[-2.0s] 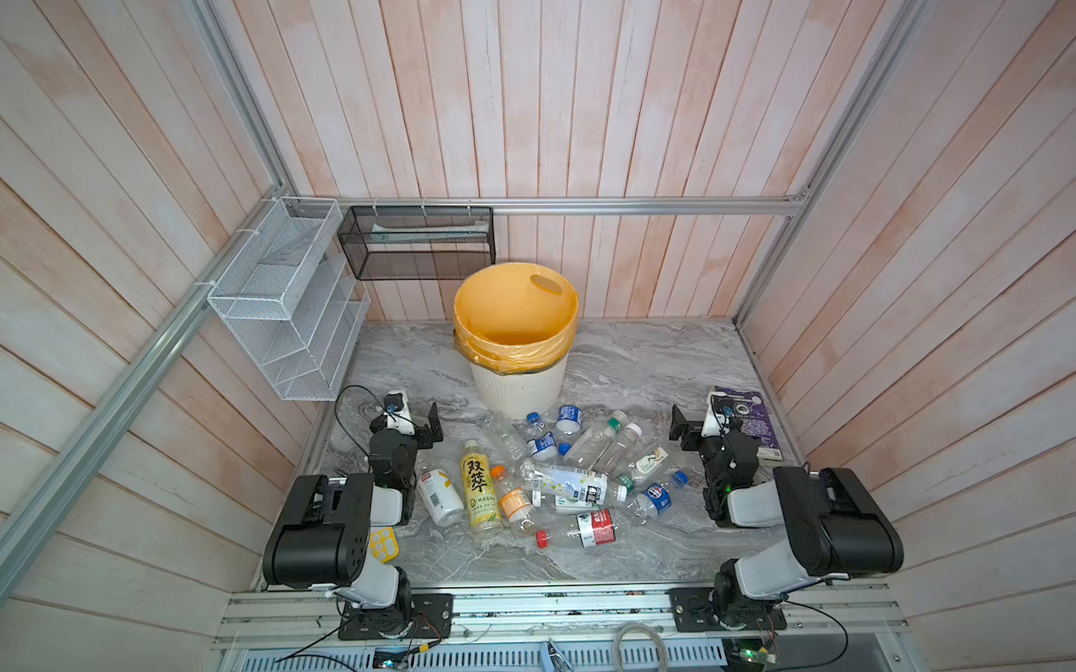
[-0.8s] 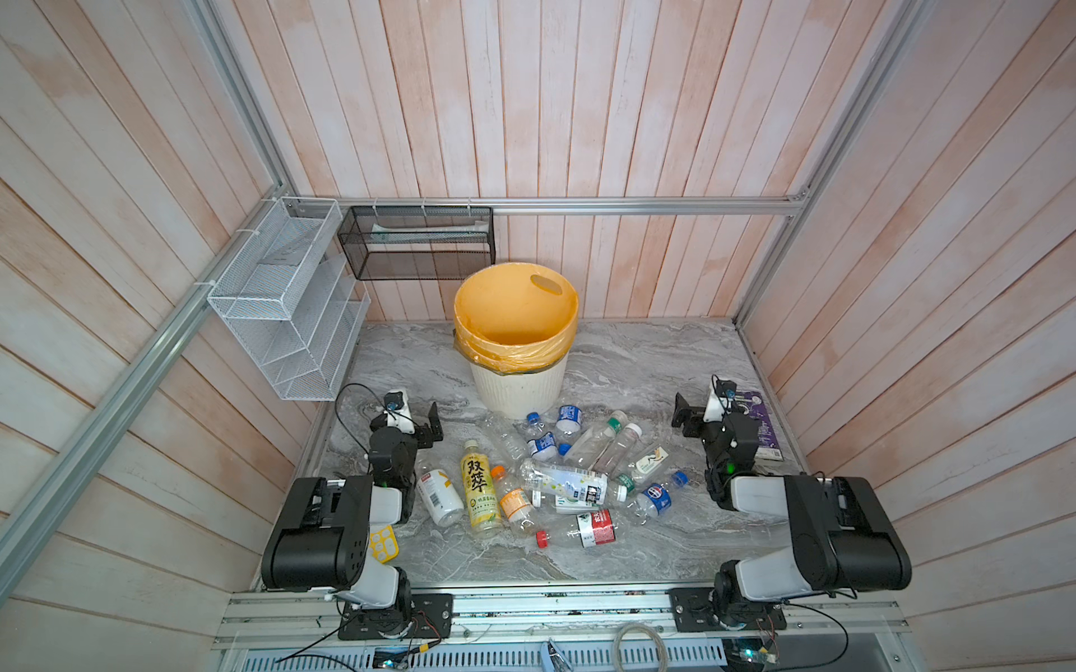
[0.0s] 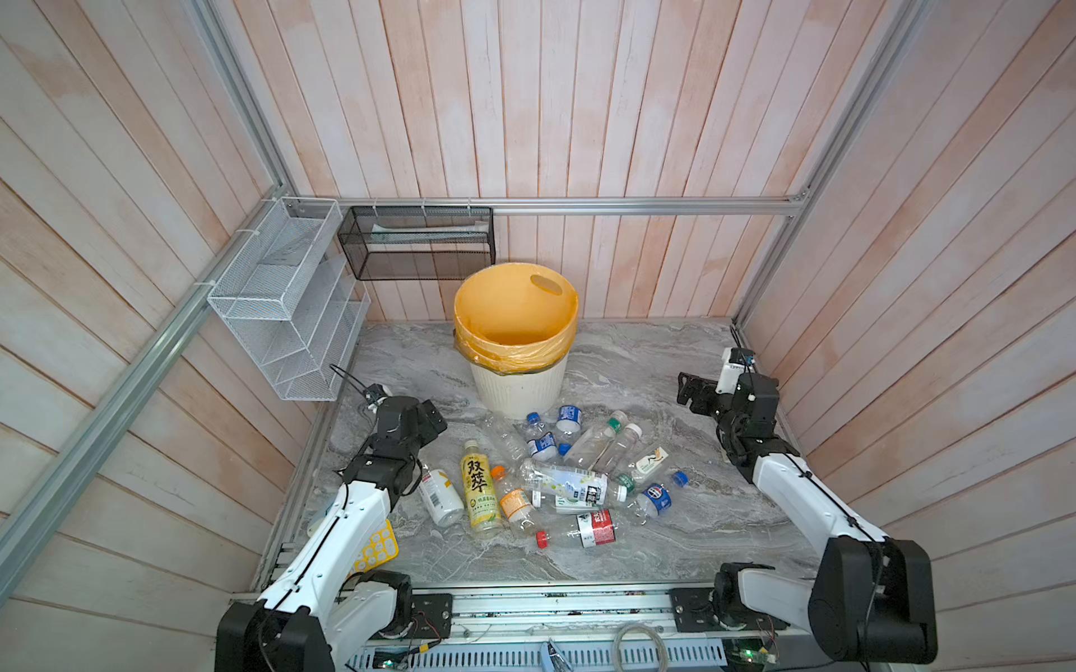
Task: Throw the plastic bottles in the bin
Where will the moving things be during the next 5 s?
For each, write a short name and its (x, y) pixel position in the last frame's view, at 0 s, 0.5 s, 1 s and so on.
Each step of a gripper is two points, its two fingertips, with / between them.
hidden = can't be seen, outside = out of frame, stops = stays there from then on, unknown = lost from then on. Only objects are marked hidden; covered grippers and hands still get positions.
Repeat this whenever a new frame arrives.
white-label bottle: (437, 491) (437, 491) (425, 426) (412, 361) (400, 296) hidden hidden hidden hidden hidden hidden
left gripper: (420, 403)/(444, 418) (420, 469)/(447, 460) (406, 413)/(436, 402) (391, 358)/(425, 344) (377, 302)/(414, 286) (447, 265)/(482, 258) (464, 285)/(495, 284) (445, 343)/(472, 346) (426, 402)/(449, 408) (421, 416)/(443, 422) (420, 418)/(442, 425)
right gripper: (679, 373)/(706, 380) (679, 378)/(706, 383) (681, 377)/(707, 382) (684, 376)/(708, 381) (686, 375)/(710, 380) (688, 373)/(712, 380) (665, 388)/(688, 398) (624, 414)/(648, 430) (583, 440)/(607, 461) (573, 458)/(585, 481) (572, 472)/(568, 497)

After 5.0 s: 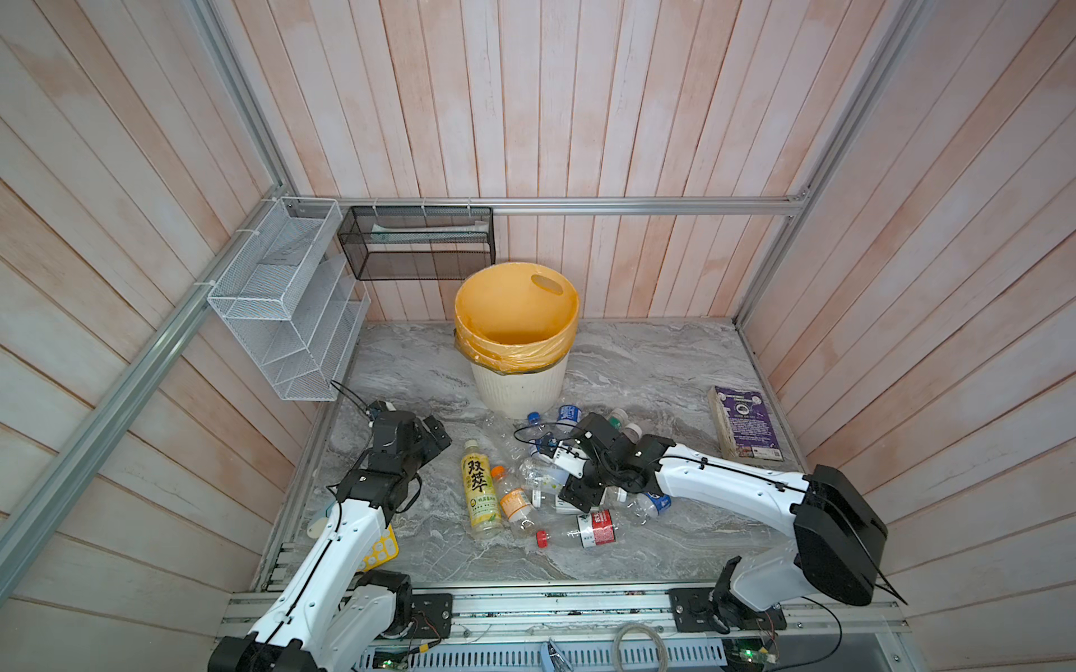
large clear bottle with pale label: (572, 482) (574, 473) (594, 405) (592, 295) (503, 336) hidden hidden hidden hidden hidden hidden
yellow-label tea bottle: (479, 487) (479, 487) (479, 487) (479, 487) (479, 487) (479, 487) (477, 487) (473, 487) (463, 483) (457, 446) (466, 273)
left gripper: (420, 418)/(442, 425) (420, 420)/(442, 427) (421, 422)/(442, 429) (423, 428)/(445, 435) (429, 439)/(453, 449) (455, 468)/(483, 474) (463, 479)/(494, 482) (461, 483)/(495, 484) (451, 484)/(485, 486) (443, 457)/(477, 455) (453, 303)/(488, 299)
right gripper: (572, 472)/(568, 497) (575, 461)/(570, 486) (599, 393)/(587, 418) (585, 293)/(613, 307) (556, 281)/(576, 307) (631, 343)/(643, 370) (660, 368)/(669, 396) (669, 378)/(676, 407) stops

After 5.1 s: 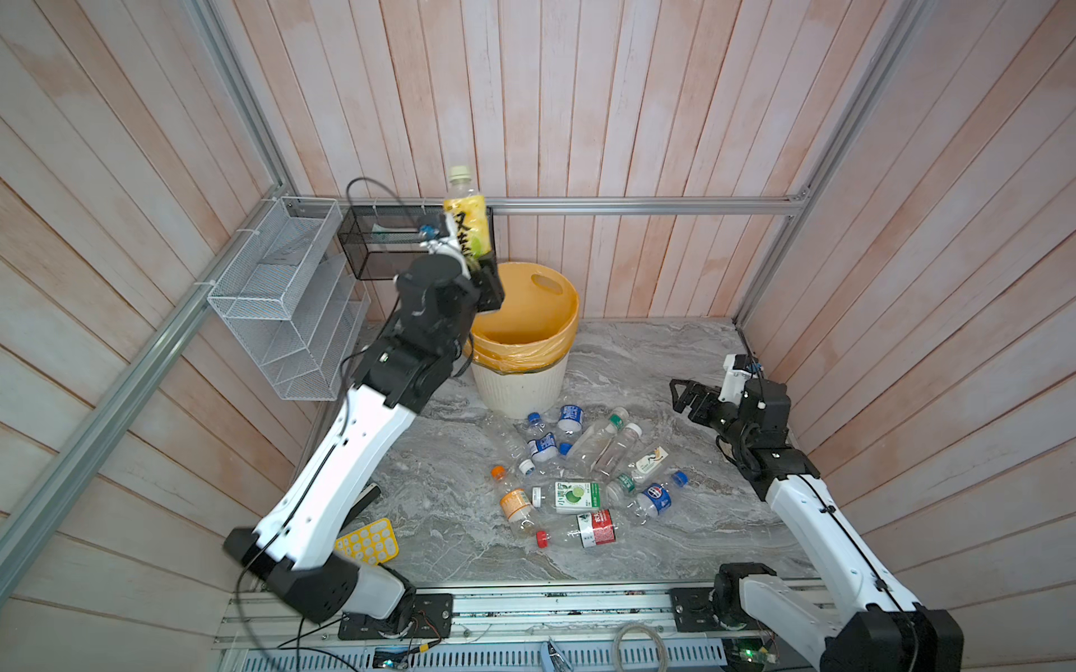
yellow-label tea bottle: (469, 227) (509, 338) hidden hidden hidden hidden hidden hidden hidden hidden hidden
blue-label bottle with blue cap: (656, 497) (656, 497) (656, 497) (656, 497) (656, 497) (656, 497) (660, 497) (667, 443) (676, 352) (564, 301) (506, 333)
left gripper: (456, 262)/(491, 257) (504, 269)/(538, 267) (450, 344)/(482, 342) (426, 383)/(455, 379) (429, 388)/(457, 385) (429, 390)/(457, 388) (429, 391)/(459, 389) (431, 400)/(459, 399) (435, 414)/(459, 415) (437, 419)/(461, 421) (442, 421)/(467, 424)
right gripper: (671, 381)/(678, 408) (674, 385)/(679, 413) (676, 411)/(680, 436) (673, 448)/(679, 471) (659, 467)/(670, 489) (652, 482)/(666, 504) (652, 485)/(670, 506) (657, 432)/(675, 454) (666, 344)/(683, 367) (596, 274)/(616, 301) (618, 331)/(633, 358)

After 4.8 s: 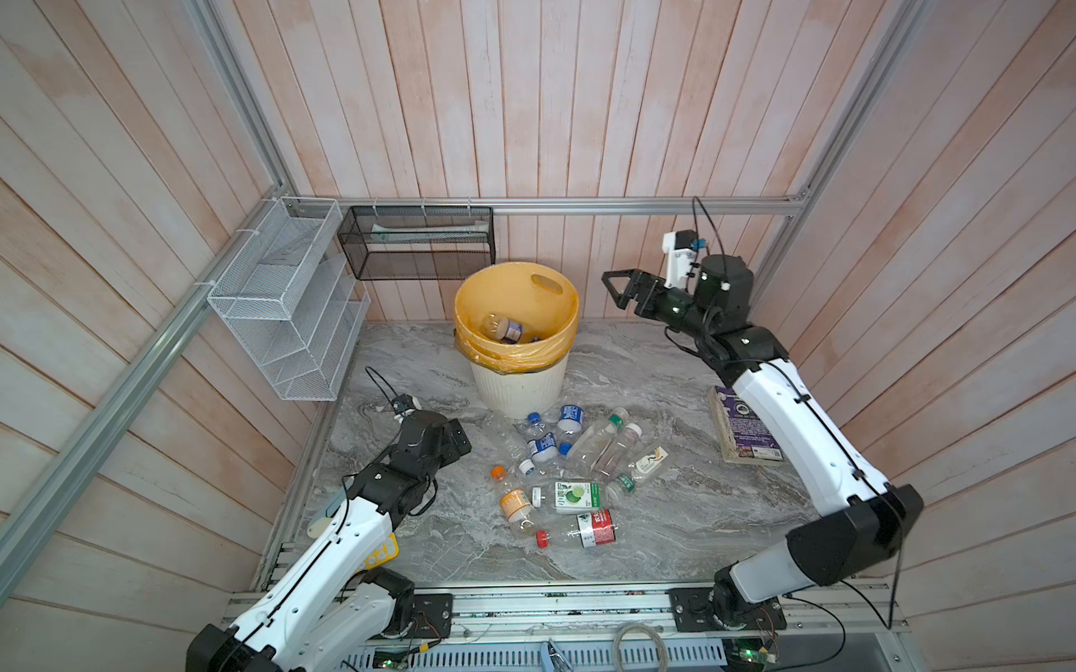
cream-label bottle with green band: (642, 467) (642, 467) (642, 467) (646, 470) (650, 471) (651, 470) (657, 474) (665, 477) (663, 432) (576, 323) (543, 306)
left gripper: (437, 420)/(461, 422) (451, 423)/(476, 427) (455, 426)/(481, 428) (457, 427)/(483, 428) (457, 427)/(484, 428) (457, 427)/(484, 428) (457, 427)/(484, 428) (457, 427)/(484, 428) (456, 429)/(482, 431) (467, 437)/(492, 440) (511, 467)/(529, 480)
right gripper: (604, 276)/(620, 306) (641, 413)/(651, 435) (641, 441)/(653, 462) (642, 451)/(656, 471) (648, 448)/(660, 468) (653, 444)/(663, 465) (650, 451)/(665, 468) (654, 454)/(671, 470) (655, 409)/(671, 430) (572, 289)/(593, 315) (586, 295)/(605, 323)

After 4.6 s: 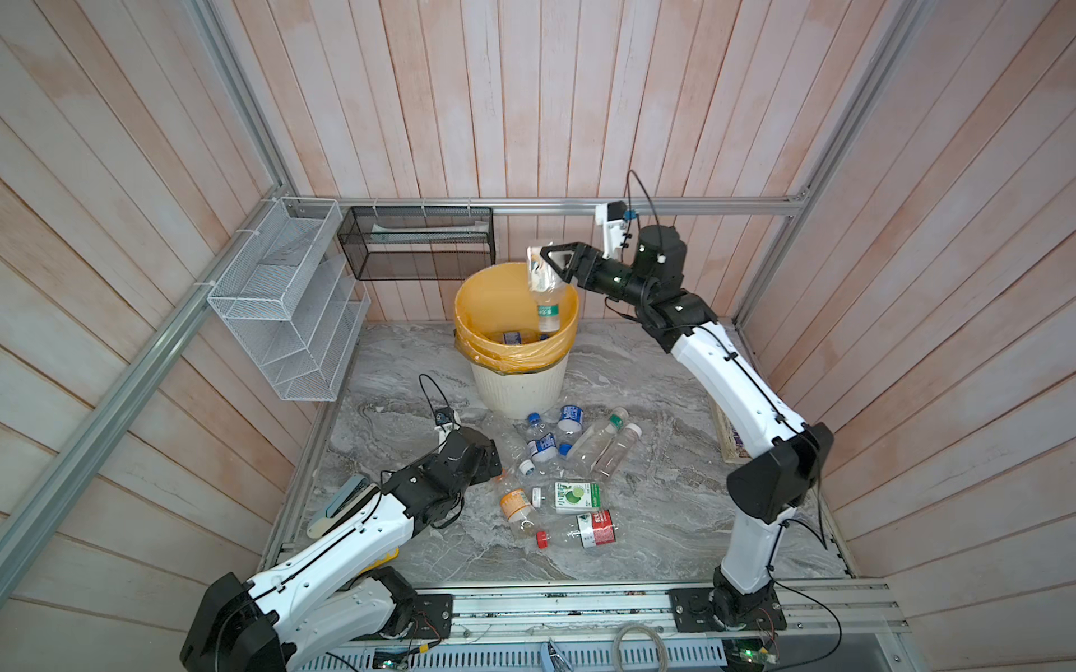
cream-label bottle with green band: (545, 289) (542, 313) (540, 336) stops
red-label bottle with red cap: (580, 531) (580, 531) (580, 531) (580, 531) (583, 535) (597, 536) (563, 397) (514, 289) hidden (519, 331) (519, 331)
left gripper: (471, 440)/(496, 444) (525, 477)/(542, 494) (579, 514)/(587, 544) (596, 525)/(601, 561) (600, 523)/(608, 563) (605, 520)/(619, 548) (555, 379)/(584, 388) (502, 276)/(540, 269) (505, 294)/(543, 291) (473, 441)/(503, 440) (499, 498)/(529, 491)
right gripper: (541, 250)/(565, 279) (602, 312)/(619, 340) (663, 373)/(674, 400) (677, 384)/(685, 411) (680, 388)/(687, 415) (679, 394)/(688, 421) (678, 398)/(688, 424) (678, 398)/(687, 424) (675, 400)/(685, 427) (667, 403)/(679, 428) (664, 403)/(676, 428)

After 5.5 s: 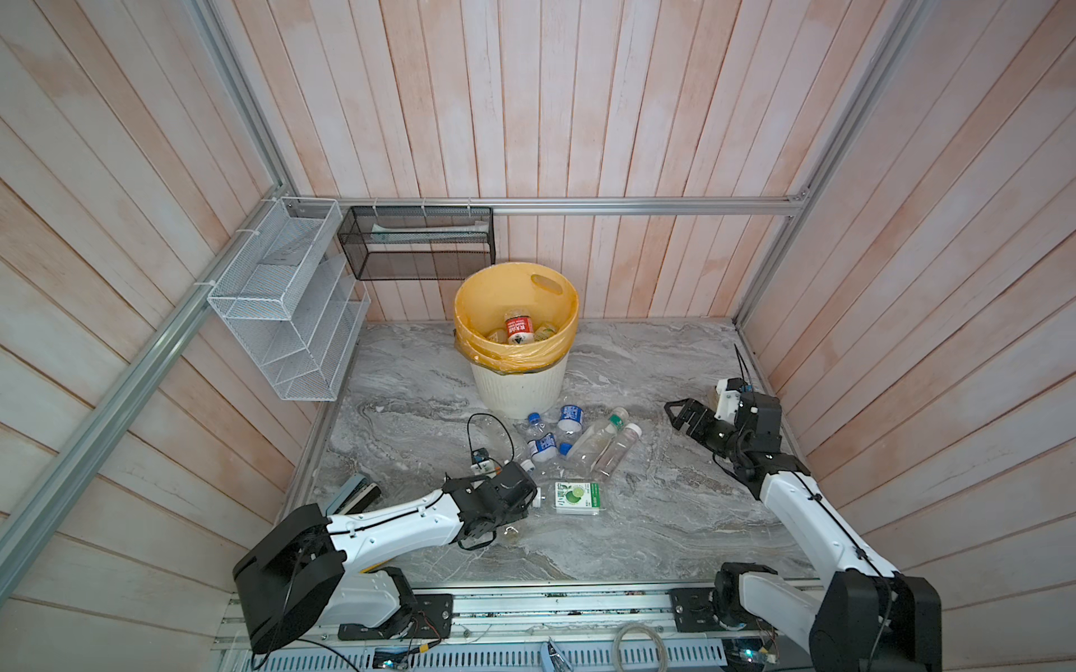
orange-label bottle with orange cap: (503, 502) (476, 509) (430, 405) (518, 272) hidden (533, 318) stops
clear bottle with white cap: (615, 450) (615, 450) (615, 450) (615, 450) (615, 450) (615, 450) (615, 450) (614, 451) (616, 452) (624, 452) (642, 444)
left gripper: (493, 502)/(526, 497) (466, 504)/(498, 502) (422, 410)/(456, 398) (503, 260)/(535, 255) (494, 311)/(526, 309) (462, 365)/(495, 360) (452, 394)/(484, 389) (451, 398)/(483, 393) (452, 402)/(484, 398) (450, 405)/(482, 402) (446, 412)/(477, 408)
right gripper: (664, 403)/(676, 428) (664, 403)/(676, 428) (664, 410)/(676, 435) (657, 412)/(671, 438) (647, 419)/(659, 444) (619, 436)/(632, 457) (616, 440)/(627, 460) (622, 437)/(634, 457) (617, 438)/(629, 458) (615, 445)/(632, 461) (632, 444)/(648, 461)

